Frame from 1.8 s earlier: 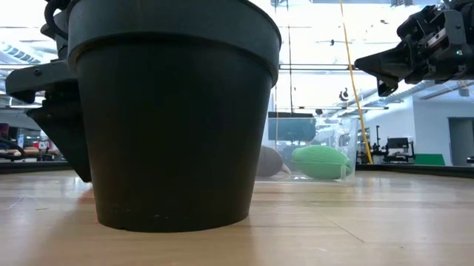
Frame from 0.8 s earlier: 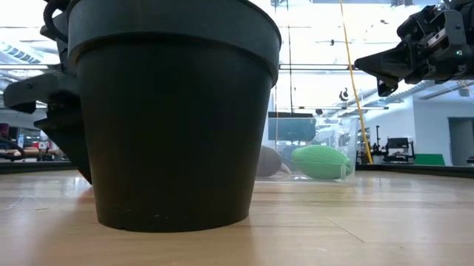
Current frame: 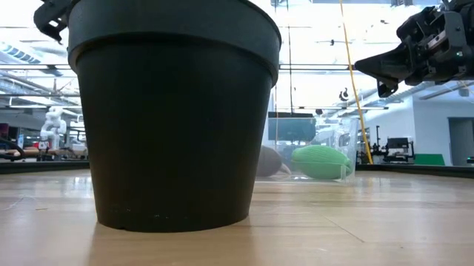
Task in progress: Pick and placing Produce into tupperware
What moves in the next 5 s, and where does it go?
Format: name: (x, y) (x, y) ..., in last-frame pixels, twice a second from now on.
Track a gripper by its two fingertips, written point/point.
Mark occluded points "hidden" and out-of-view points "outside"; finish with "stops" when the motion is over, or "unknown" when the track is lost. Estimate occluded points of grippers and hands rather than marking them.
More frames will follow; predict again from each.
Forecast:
robot's left gripper: (166, 83)/(150, 78) (155, 29)/(138, 20) (149, 16)/(135, 6) (149, 27)/(132, 17) (140, 24)/(123, 14) (137, 31)/(120, 22) (138, 33)/(120, 23) (138, 33)/(121, 22) (145, 37)/(133, 25) (159, 45)/(149, 32) (170, 36)/(161, 22)

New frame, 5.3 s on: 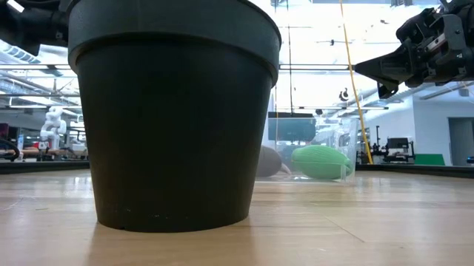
red toy tomato: hidden hidden hidden hidden hidden hidden (269, 79) (266, 83) (262, 91) (262, 105) (263, 119)
robot's left gripper: (174, 36)/(165, 23) (181, 48)/(176, 35) (211, 41)/(206, 27) (231, 55)/(228, 42) (248, 52)/(245, 38) (266, 61)/(262, 48) (284, 75)/(279, 64) (281, 81)/(276, 72) (277, 87)/(270, 82) (281, 104)/(274, 101) (278, 116)/(266, 118)

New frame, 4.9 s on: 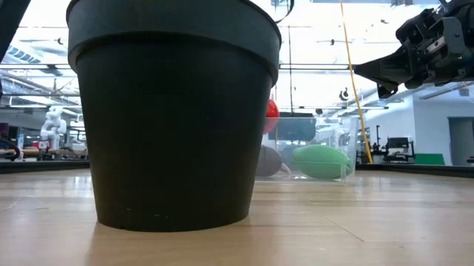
red toy tomato: (263, 117) (265, 124) (267, 115) (265, 115) (261, 118) (257, 121) (259, 119) (267, 105) (267, 107) (266, 115) (264, 122)
green toy corn: (321, 162) (319, 159) (310, 161) (303, 161) stops
robot's left gripper: (279, 111)/(268, 112) (279, 122)/(265, 124) (285, 108)/(269, 108) (282, 109)/(266, 107) (281, 110)/(266, 111) (273, 115)/(259, 116) (274, 114)/(263, 112) (285, 97)/(274, 94) (278, 101)/(261, 100) (282, 110)/(263, 110) (282, 115)/(261, 118)

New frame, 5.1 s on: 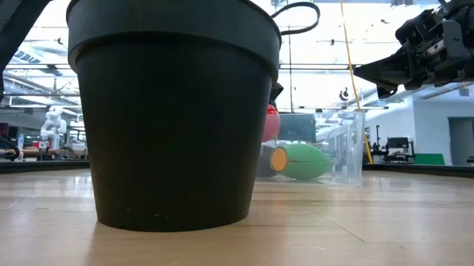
red toy tomato: (264, 123) (264, 127) (264, 130) (265, 136) (265, 134) (264, 133) (263, 133) (261, 134) (261, 134) (271, 120) (282, 106)
clear plastic container: (304, 149) (304, 149) (301, 147) (298, 130) (297, 143) (294, 150) (294, 150) (294, 149) (295, 149) stops
green toy corn: (302, 161) (302, 161) (299, 159) (305, 139) (300, 153) (294, 162) (295, 161) (295, 160) (295, 160) (304, 162) (304, 162)
gray plush toy: (261, 161) (261, 161) (259, 160) (254, 158) hidden hidden hidden hidden hidden (253, 160) (251, 160)
robot's left gripper: (282, 116)/(260, 118) (282, 117)/(260, 120) (282, 129)/(258, 132) (281, 134)/(258, 139) (281, 126)/(259, 131) (281, 128)/(258, 132) (282, 128)/(259, 133) (277, 132)/(255, 135) (278, 130)/(257, 134) (286, 113)/(273, 116) (291, 104)/(287, 103)

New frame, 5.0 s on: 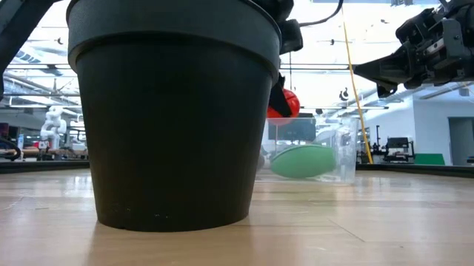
red toy tomato: (282, 106) (276, 125) (270, 144) (266, 156) (266, 156) (266, 157) (269, 158) (271, 158) stops
green toy corn: (304, 162) (307, 161) (311, 160) (313, 159) (312, 157) (311, 158) stops
robot's left gripper: (291, 104)/(287, 103) (282, 124)/(277, 124) (275, 146)/(267, 147) (276, 149)/(267, 150) (276, 150)/(265, 150) (275, 150)/(265, 150) (276, 150)/(265, 150) (283, 145)/(272, 146) (282, 133)/(271, 134) (283, 113)/(274, 116) (278, 106)/(269, 107)

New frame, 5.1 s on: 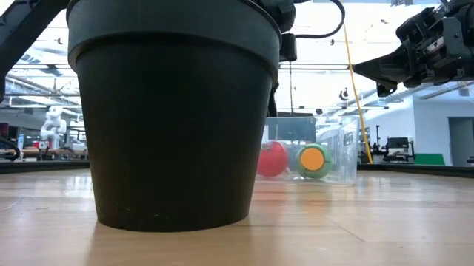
robot's left gripper: (276, 107)/(267, 108) (269, 109)/(268, 109) (258, 87)/(258, 87) (233, 67)/(233, 67) (220, 38)/(220, 38) (204, 37)/(204, 37) (175, 20)/(175, 20) (156, 18)/(156, 18) (146, 14)/(146, 14) (140, 31)/(140, 31) (132, 31)/(132, 31)

